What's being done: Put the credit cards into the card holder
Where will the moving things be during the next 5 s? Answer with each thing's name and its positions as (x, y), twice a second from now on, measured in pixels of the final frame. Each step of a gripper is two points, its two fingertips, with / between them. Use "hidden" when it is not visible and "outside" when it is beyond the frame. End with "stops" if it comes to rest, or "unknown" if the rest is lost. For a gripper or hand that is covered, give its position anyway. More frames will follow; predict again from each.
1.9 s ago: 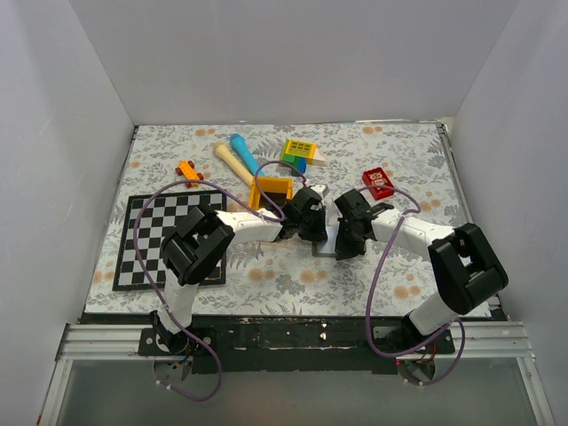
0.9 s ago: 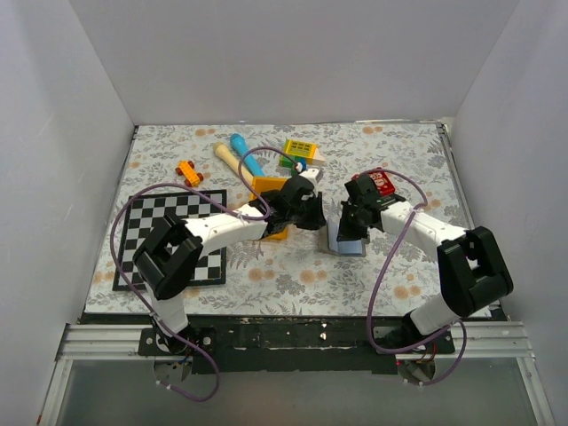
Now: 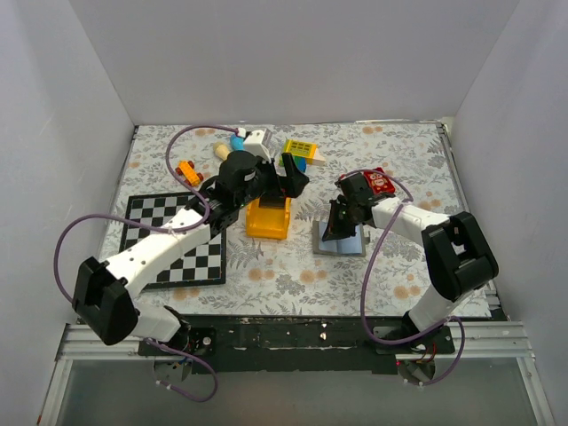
robot's left gripper: (279, 176)/(308, 178) (264, 173)/(295, 173) (266, 178)/(296, 179) (292, 191)/(320, 196) (320, 203)/(330, 206) (344, 219)/(345, 219) (352, 221)/(353, 221) (341, 229)/(342, 230) (327, 234)/(328, 235) (320, 237)/(321, 237) (319, 237)/(320, 238)
robot's right gripper: (324, 238)/(324, 238) (323, 241)/(323, 241) (324, 238)/(324, 238) (332, 231)/(332, 231) (342, 232)/(342, 232) (353, 232)/(353, 232) (351, 232)/(351, 232) (350, 234)/(350, 234) (351, 235)/(351, 235) (356, 234)/(356, 234) (356, 236)/(356, 236)

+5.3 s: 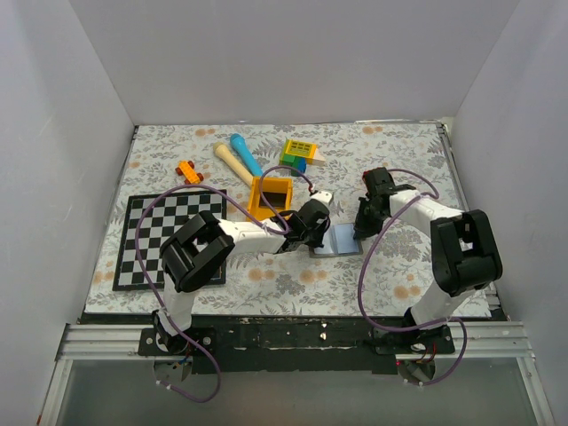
robot's left gripper: (320, 237)/(321, 237) (315, 237)/(317, 237) (322, 225)/(323, 225) (315, 212)/(319, 212) (287, 195)/(292, 196) (281, 203)/(287, 203) (277, 202)/(283, 203) (275, 201)/(281, 202) (237, 190)/(246, 188) (196, 190)/(212, 178) (199, 193)/(220, 179)
robot's right gripper: (355, 236)/(355, 236) (356, 226)/(356, 226) (352, 220)/(352, 220) (342, 227)/(342, 227) (326, 235)/(326, 235) (317, 246)/(317, 246) (320, 241)/(320, 241) (329, 232)/(329, 232) (318, 196)/(320, 196) (261, 203)/(273, 189) (264, 210)/(273, 188)

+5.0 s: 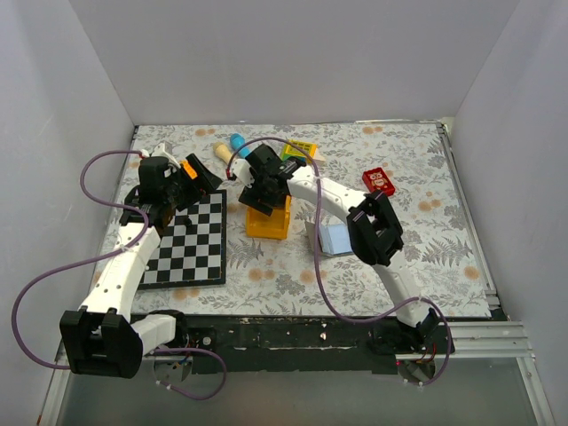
black credit card: hidden hidden hidden hidden (275, 198) (275, 197) (276, 195) (276, 194) (276, 191) (285, 185) (334, 200)
robot's left gripper: (198, 193)/(220, 179) (199, 192)/(220, 178) (199, 192)/(221, 179) (199, 192)/(221, 179) (199, 192)/(221, 179) (199, 192)/(220, 179) (200, 193)/(221, 180) (200, 191)/(221, 178) (200, 191)/(221, 178) (200, 191)/(222, 178) (236, 186)/(260, 179)
robot's right gripper: (264, 210)/(273, 188) (268, 207)/(276, 187) (270, 210)/(277, 193) (273, 205)/(277, 196) (274, 203)/(277, 198) (273, 198)/(274, 196) (275, 190)/(275, 189) (275, 189)/(277, 185) (275, 188)/(275, 188) (275, 173)/(275, 173) (338, 206)/(338, 206)

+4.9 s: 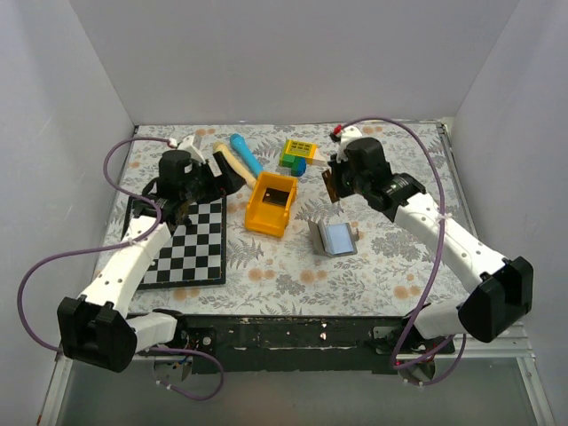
black credit card: (330, 185) (342, 236) (334, 242) (326, 249) (326, 251) (325, 252) (325, 251) (325, 250) (332, 242) (332, 238) (329, 236)
robot's left gripper: (221, 189)/(244, 180) (259, 180)/(283, 176) (297, 187)/(307, 187) (310, 208)/(313, 209) (306, 229)/(309, 229) (311, 234)/(312, 234) (310, 245)/(311, 245) stops
robot's right gripper: (329, 183)/(329, 183) (343, 231)/(343, 231) (328, 238)/(328, 238) (326, 243)/(326, 243) (326, 245)/(326, 245) (325, 246)/(325, 246) (324, 246)/(324, 246) (325, 245)/(325, 245) (335, 237)/(335, 237) (331, 232)/(331, 232) (328, 232)/(328, 232)

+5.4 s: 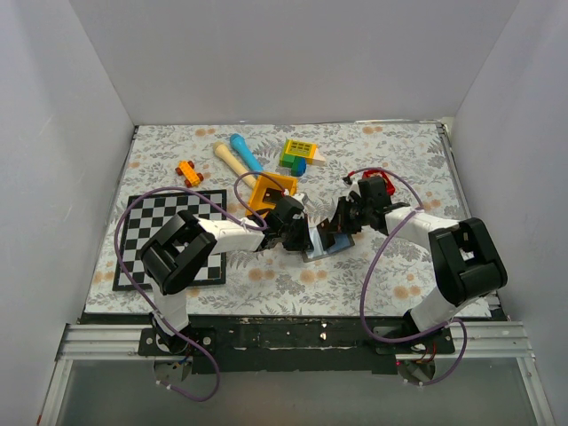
robot's left gripper: (311, 248)/(312, 248) (311, 248)/(312, 248) (311, 247)/(312, 247) (309, 247)/(310, 247) (309, 247)/(310, 247) (308, 247)/(310, 247) (308, 247)/(309, 247) (301, 245)/(305, 245) (288, 241)/(296, 241) stops
robot's right gripper: (326, 230)/(326, 230) (330, 230)/(330, 230) (333, 228)/(333, 228) (333, 234)/(333, 234) (334, 238)/(334, 238) (332, 241)/(332, 241) (328, 239)/(328, 239) stops

